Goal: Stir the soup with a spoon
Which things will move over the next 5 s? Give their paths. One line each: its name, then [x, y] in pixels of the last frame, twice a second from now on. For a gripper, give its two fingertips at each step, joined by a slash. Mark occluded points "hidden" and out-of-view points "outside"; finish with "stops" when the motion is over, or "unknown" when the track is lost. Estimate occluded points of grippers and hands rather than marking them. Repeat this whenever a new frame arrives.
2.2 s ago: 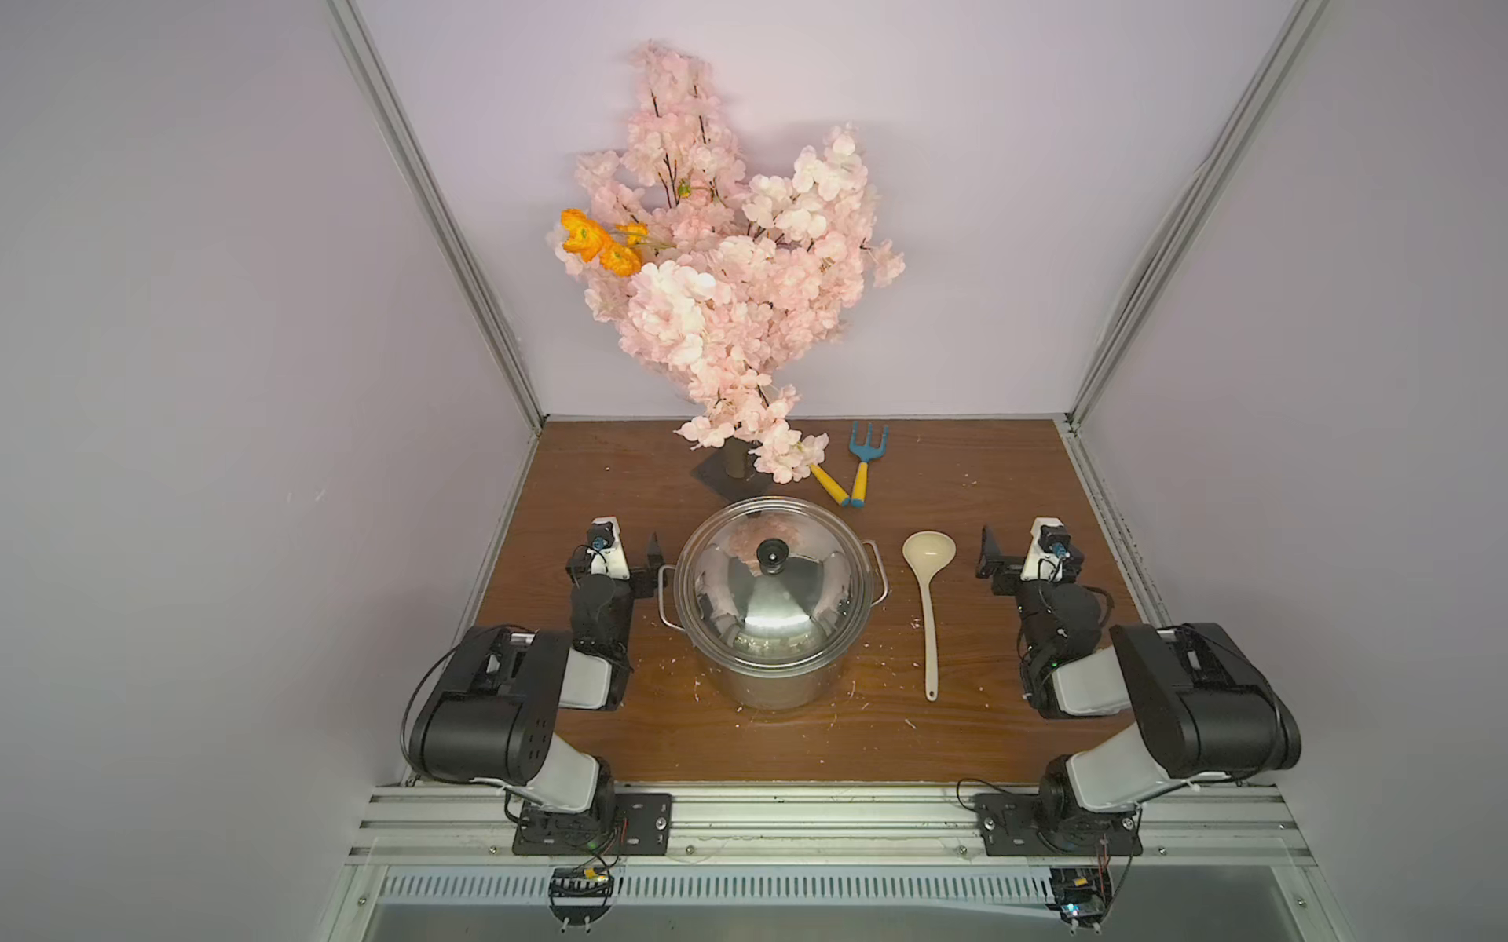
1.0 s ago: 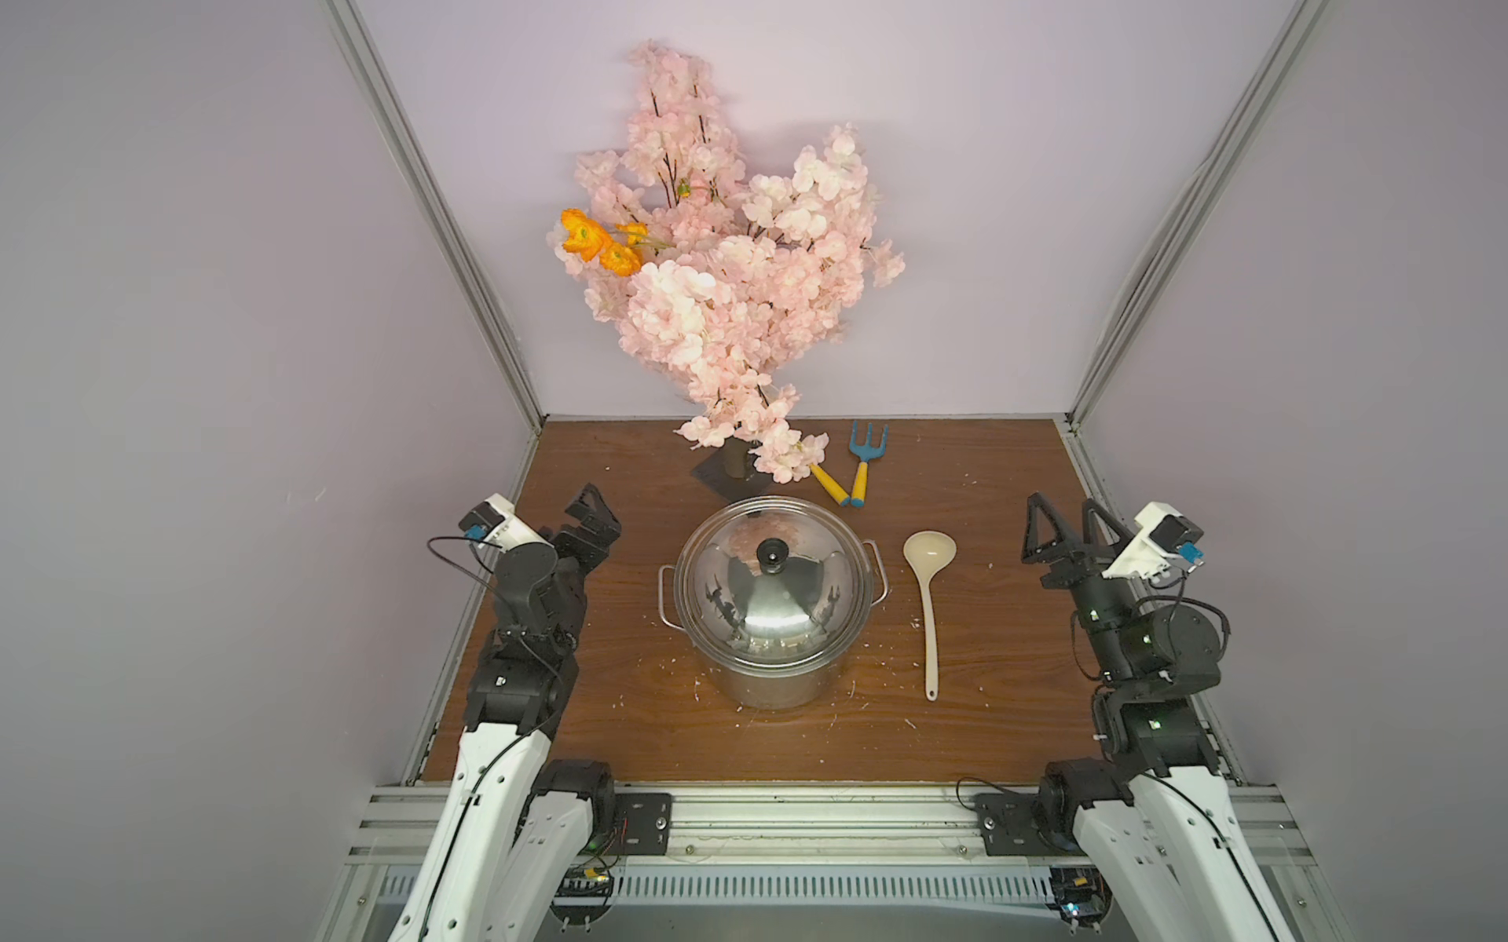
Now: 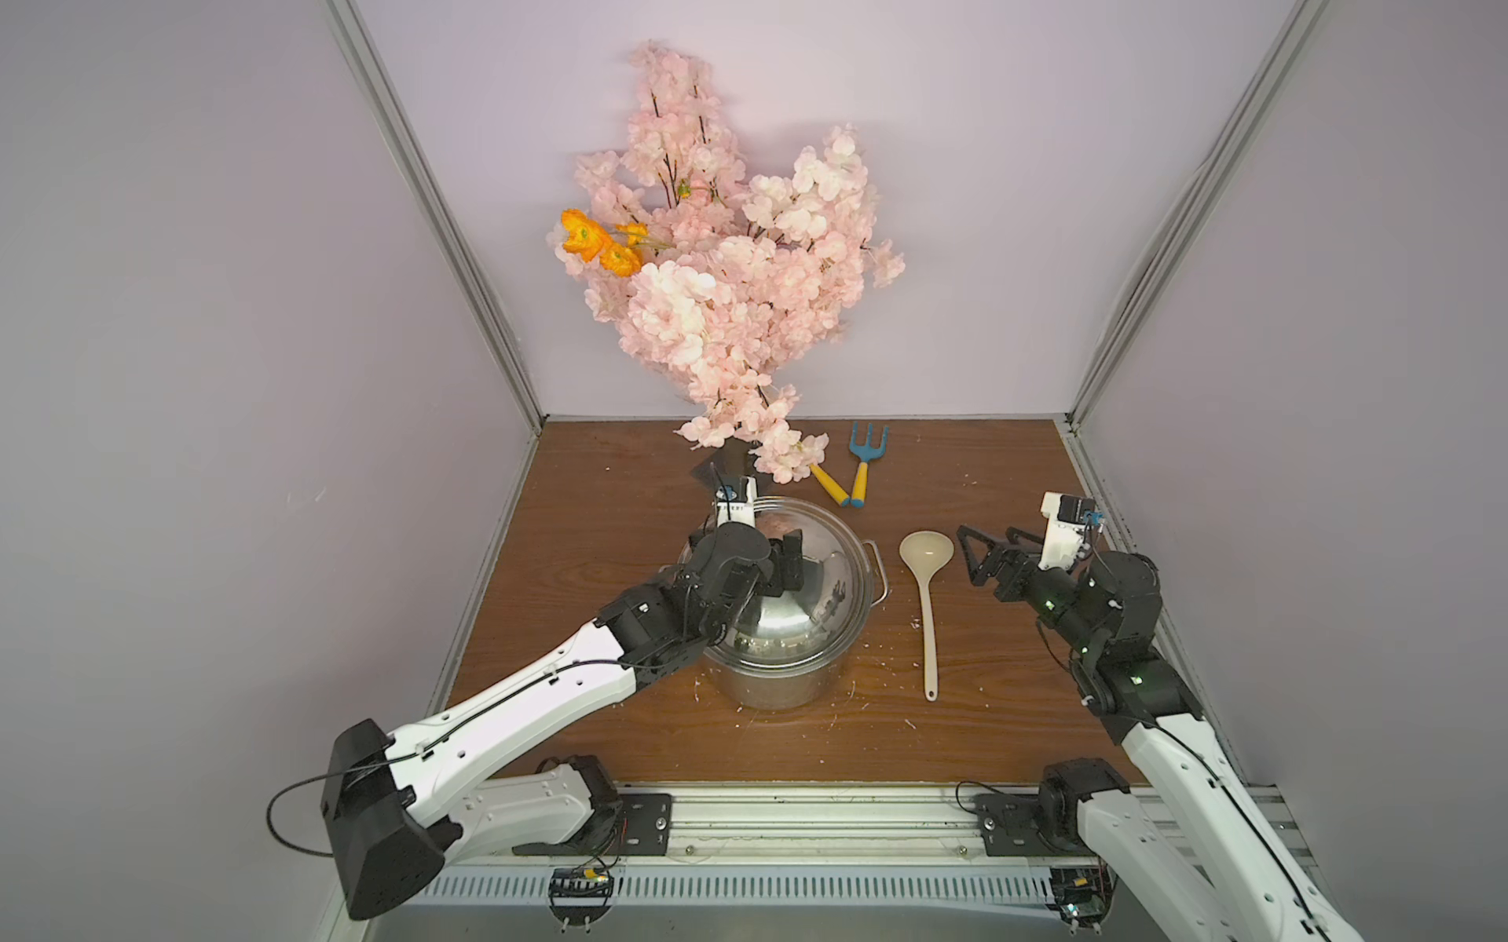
steel pot lid with black knob: [773, 582] [773, 582] [773, 582] [706, 579] [639, 577] [573, 575] [573, 589] stops
left gripper: [735, 532]/[801, 530] [723, 539]/[806, 546] [759, 553]/[785, 556] [693, 551]/[719, 553] [627, 549]/[653, 551] [561, 546]/[587, 549] [558, 563]/[584, 563] [556, 572]/[585, 572] [556, 565]/[597, 559] [564, 546]/[609, 532] [584, 527]/[610, 514]
right gripper: [959, 528]/[1011, 530] [954, 530]/[1006, 532] [952, 530]/[1004, 532] [953, 530]/[1005, 534] [953, 530]/[1005, 535] [954, 530]/[1006, 537] [944, 562]/[974, 558] [932, 594]/[949, 580] [919, 618]/[935, 601] [910, 624]/[924, 611] [911, 616]/[918, 608]

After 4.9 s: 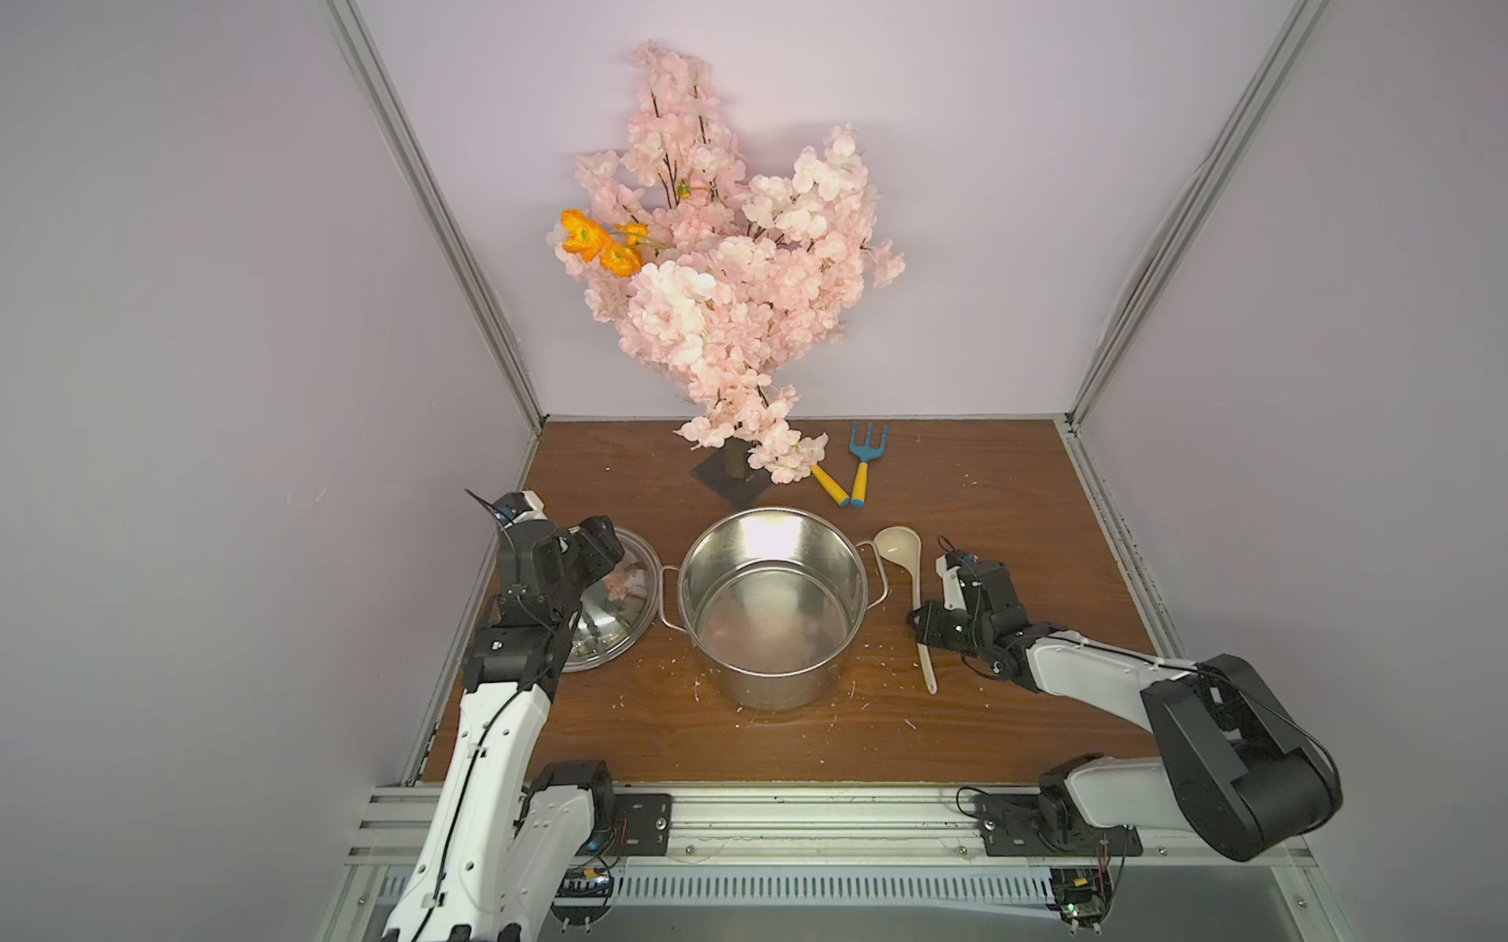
cream plastic ladle: [909, 589] [925, 551] [871, 530] [779, 543] [770, 539] [775, 552] [775, 549] [757, 535] [731, 520] stops
left gripper: [580, 530]/[606, 518] [619, 533]/[644, 516] [694, 562]/[710, 543] [762, 577]/[768, 557] [788, 562]/[793, 538] [788, 542]/[799, 523] [789, 538]/[799, 525] [768, 521]/[777, 512] [739, 507]/[746, 498] [732, 514]/[740, 506] [719, 511]/[728, 504]
right gripper: [907, 619]/[914, 612] [916, 592]/[922, 584] [864, 582]/[869, 575] [785, 601]/[790, 593] [775, 599]/[780, 590] [773, 609]/[778, 602] [769, 608]/[774, 599] [784, 622]/[785, 605] [795, 638]/[790, 618] [775, 627]/[772, 613] [773, 610]/[778, 603]

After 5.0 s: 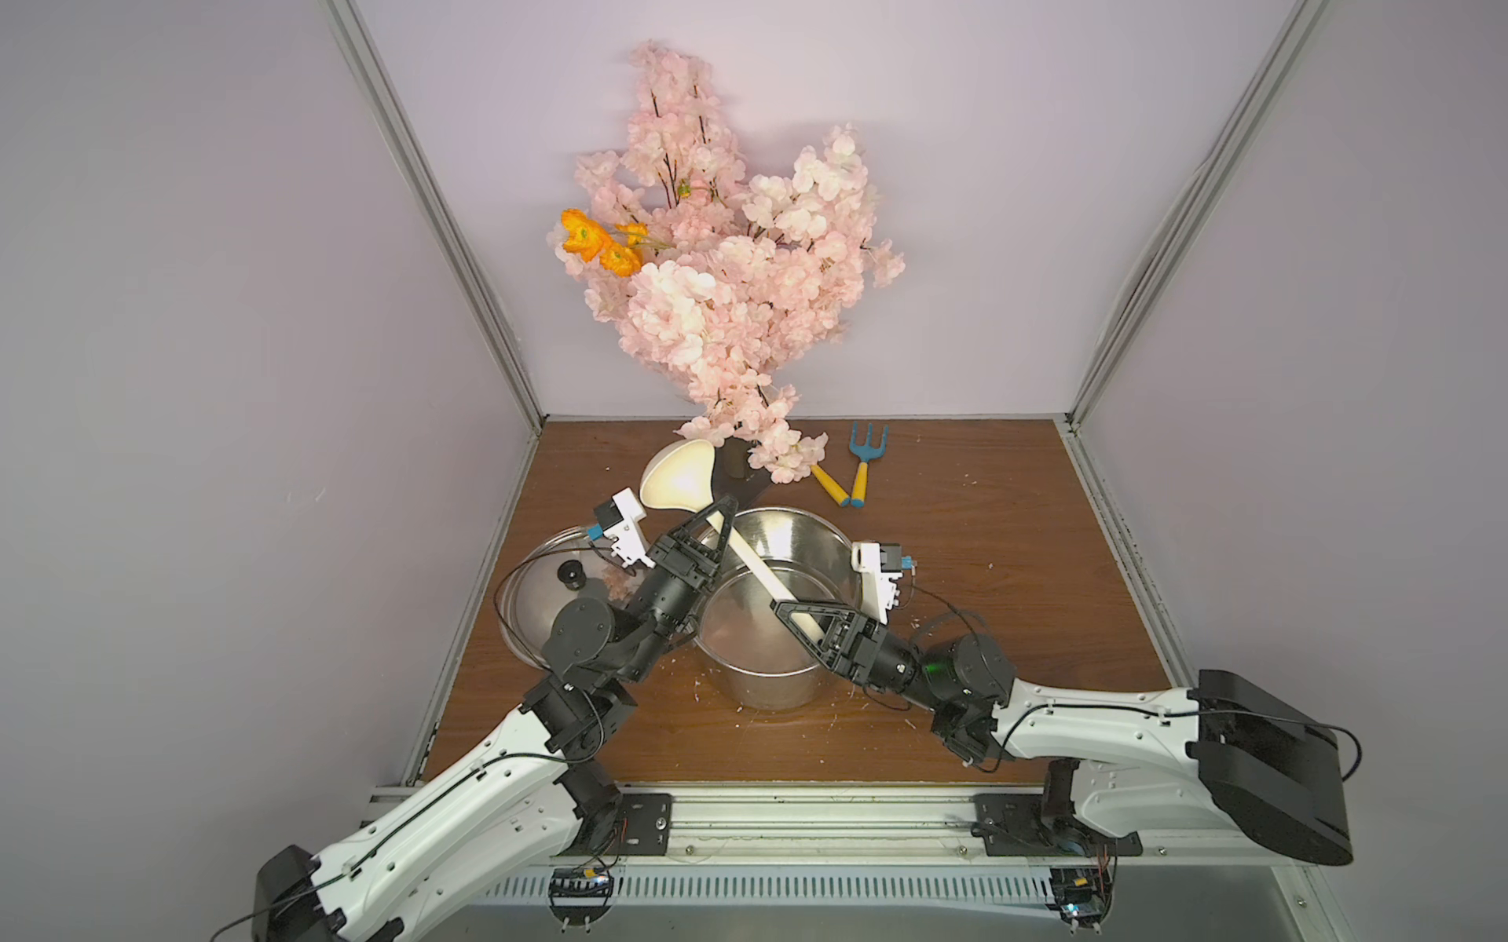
cream plastic ladle: [723, 525] [723, 525] [780, 504] [791, 523] [802, 543] [805, 564] [778, 594] [829, 591] [792, 596] [802, 588] [824, 583]
left gripper: [719, 511]/[728, 504] [716, 516]/[730, 506] [690, 525]/[702, 511] [683, 552]/[693, 539] [675, 579]/[684, 566] [669, 600]/[676, 589] stops
right gripper: [773, 610]/[778, 603] [775, 608]/[780, 601] [829, 579]/[836, 572] [834, 579]/[841, 571] [838, 579]/[845, 571] [835, 584]/[842, 574] [803, 606]/[810, 596] [841, 603]/[848, 593] [809, 609]/[816, 600] [819, 605]/[826, 595] [841, 601]/[848, 592]

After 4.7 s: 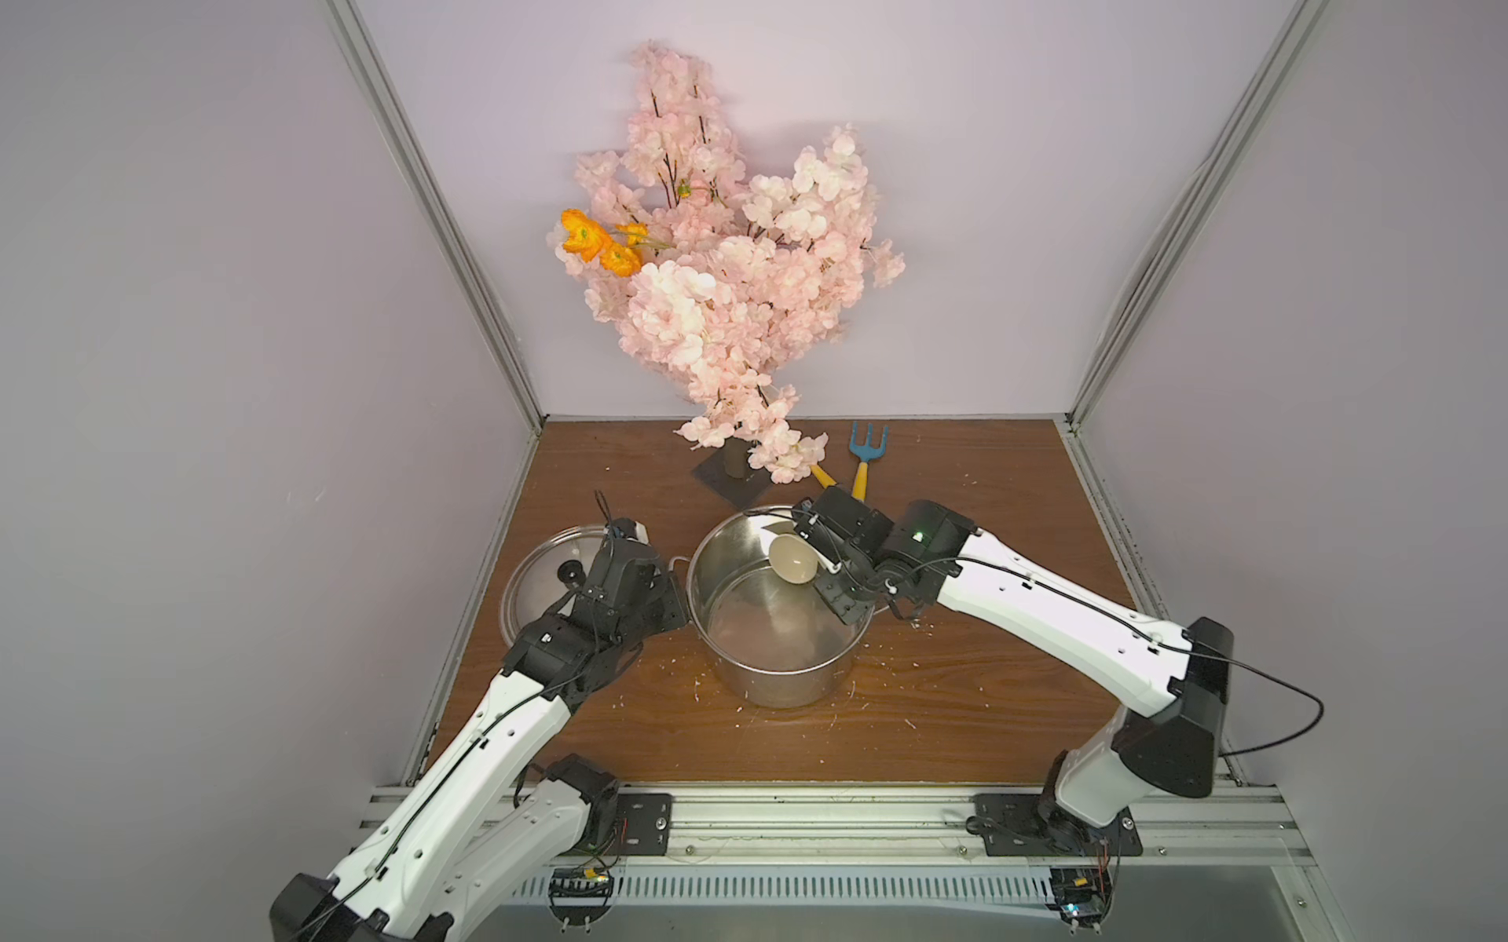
cream plastic ladle: [820, 575] [827, 589] [829, 594] [781, 604] [815, 589] [834, 591] [848, 589] [843, 602] [837, 601] [792, 602] [809, 607]
right gripper: [836, 593]/[844, 584] [844, 607]/[851, 597] [847, 611]/[854, 601] [803, 617]/[810, 607] [833, 605]/[840, 595] [851, 608]/[858, 598] [865, 605]/[872, 596] [861, 618]/[868, 609] [854, 618]/[861, 608] [809, 617]/[816, 608] [824, 620]/[831, 610]

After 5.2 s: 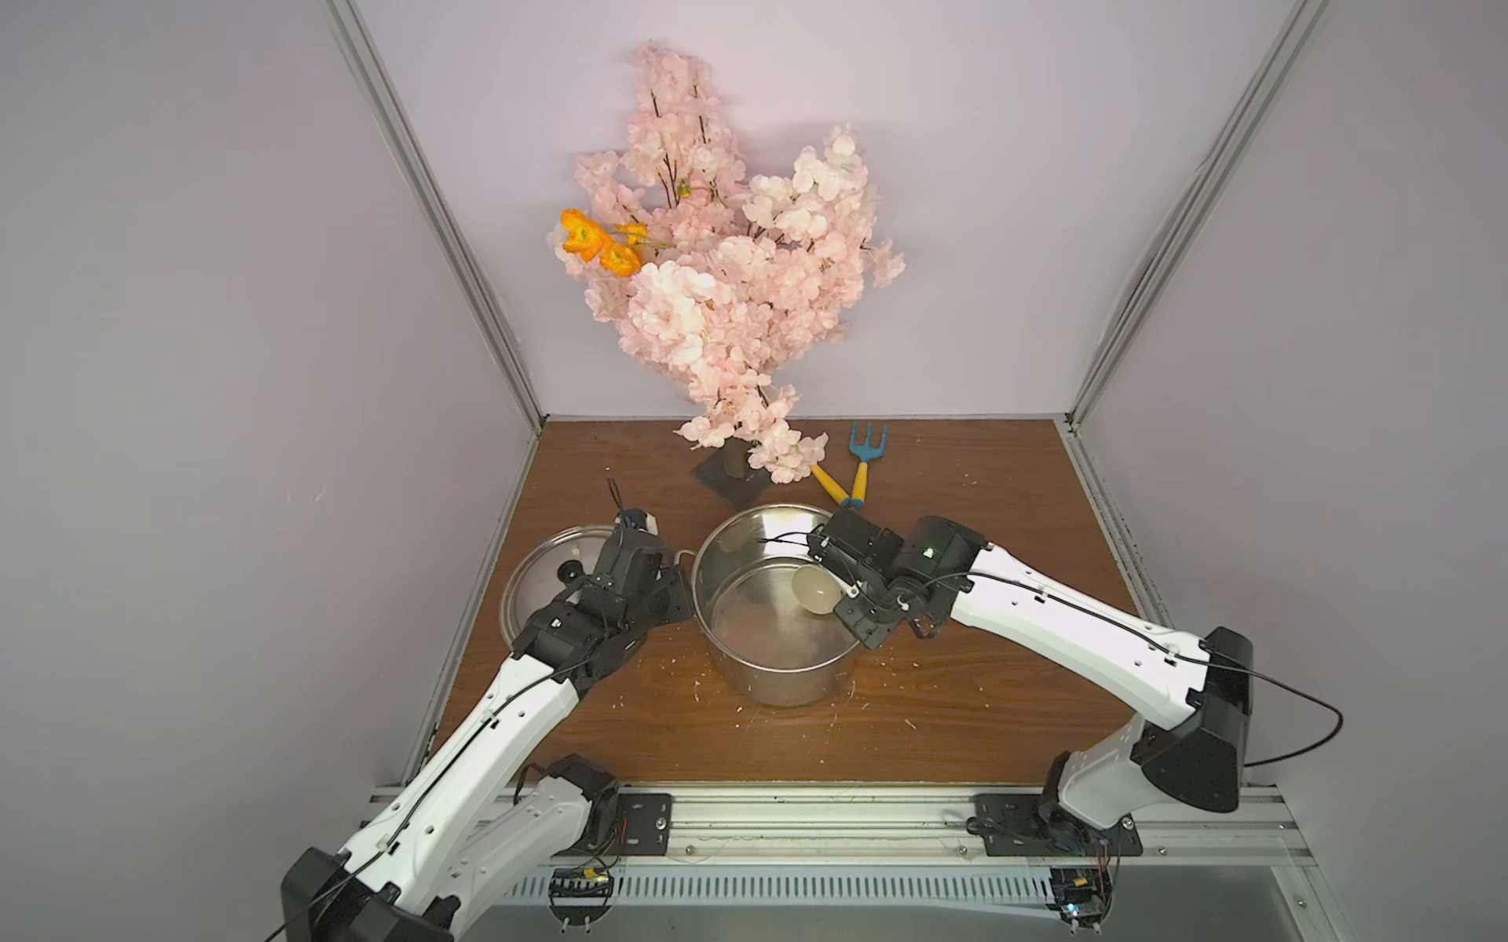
cream plastic ladle: [839, 598] [837, 595] [835, 592] [781, 602] [817, 601] [784, 601] [824, 597] [793, 590] [829, 585] [790, 601] [828, 596]
right gripper: [851, 612]/[858, 603] [847, 608]/[854, 599] [844, 604]/[851, 594] [802, 609]/[809, 599] [833, 610]/[840, 601] [802, 610]/[809, 601] [842, 610]/[850, 601] [814, 602]/[821, 593] [847, 601]/[854, 591] [809, 614]/[816, 604] [843, 609]/[851, 600]

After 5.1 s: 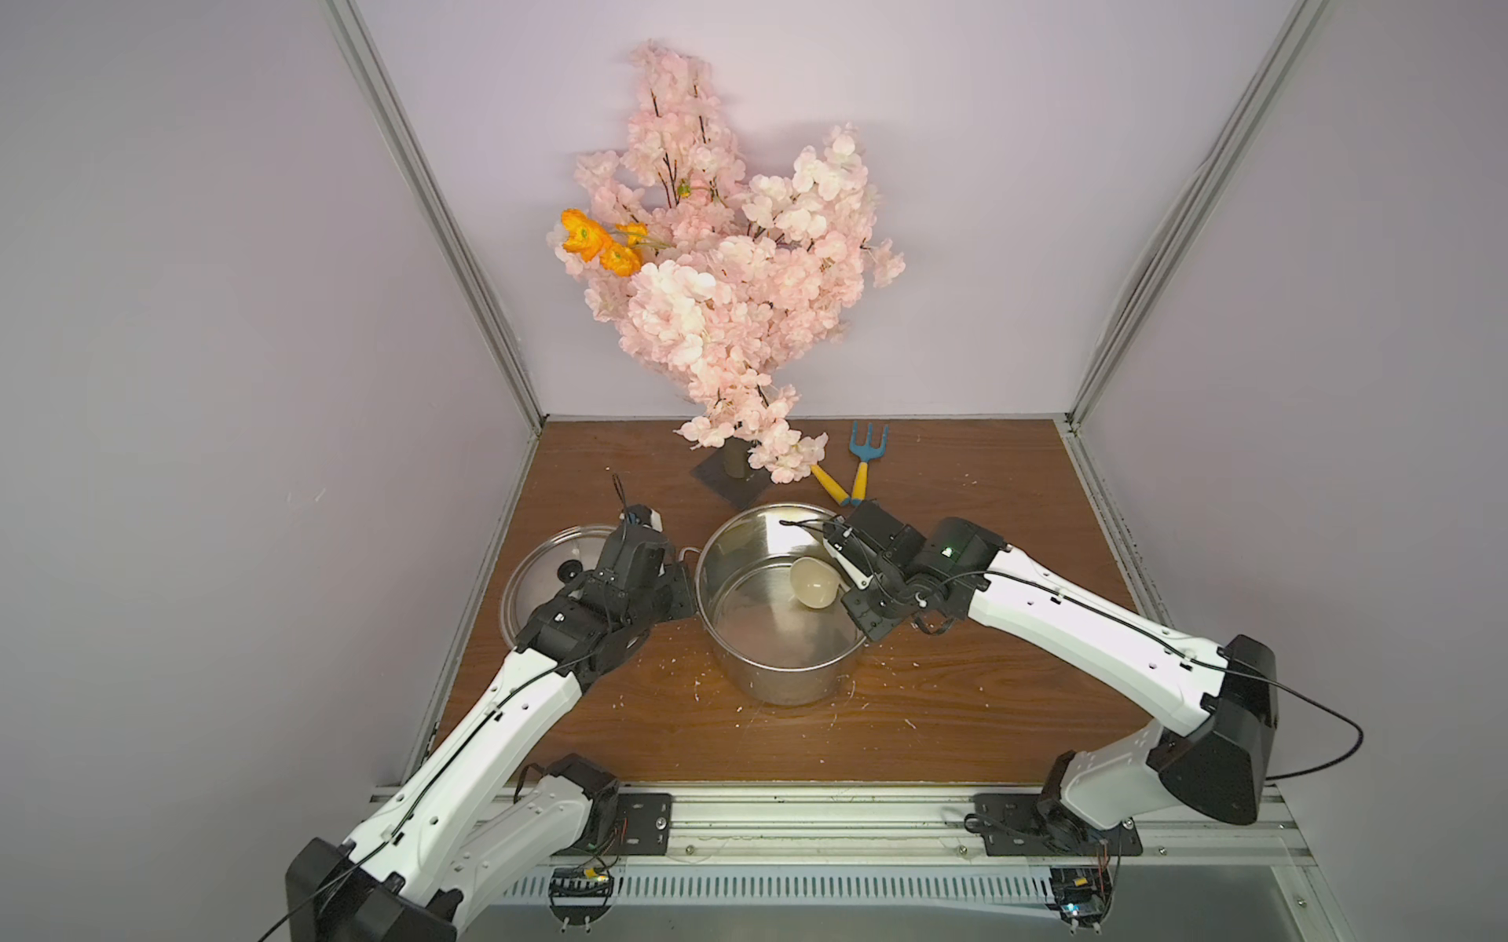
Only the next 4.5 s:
cream plastic ladle: [841, 593] [773, 610] [781, 612] [789, 614] [810, 596] [876, 535] [946, 511] [966, 531] [958, 560] [949, 571]
left gripper: [683, 586]/[688, 577] [683, 586]/[688, 577] [683, 586]/[688, 577] [683, 586]/[688, 577] [682, 586]/[694, 571] [678, 575]/[703, 557] [666, 561]/[696, 547] [660, 552]/[690, 539] [660, 546]/[688, 531] [640, 540]/[671, 520]
right gripper: [855, 608]/[862, 598] [794, 619]/[801, 610] [805, 622]/[812, 613] [816, 625]/[823, 615] [848, 616]/[855, 606] [918, 578]/[928, 570] [967, 558]/[980, 552] [971, 574]/[984, 569] [956, 605]/[968, 598] [968, 593]/[978, 576]

